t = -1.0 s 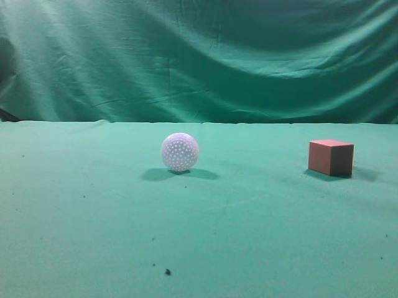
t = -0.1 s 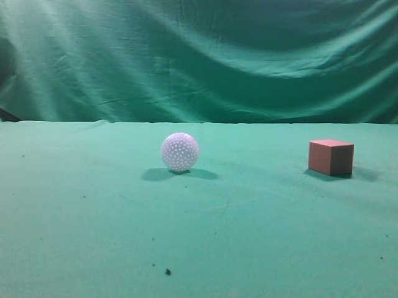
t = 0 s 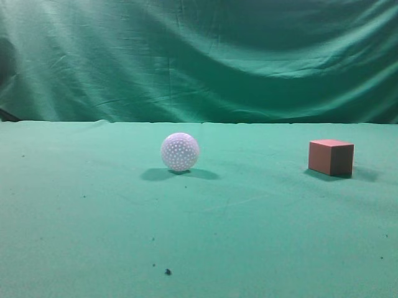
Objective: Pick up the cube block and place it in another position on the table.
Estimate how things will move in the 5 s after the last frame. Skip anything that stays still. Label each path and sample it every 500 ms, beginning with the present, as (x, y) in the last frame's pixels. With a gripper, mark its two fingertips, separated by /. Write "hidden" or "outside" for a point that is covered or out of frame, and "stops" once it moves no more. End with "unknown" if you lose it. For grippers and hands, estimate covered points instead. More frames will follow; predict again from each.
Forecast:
reddish-pink cube block: (331, 157) (331, 157) (331, 157) (331, 157) (331, 157) (331, 157) (319, 139) (313, 132) (311, 134) (310, 137) (310, 138)
black robot gripper: outside outside outside outside (356, 82)/(392, 84) (330, 130)/(381, 125) (309, 139)/(348, 135) (311, 104)/(336, 101) (320, 63)/(338, 62) (329, 22)/(340, 22) outside

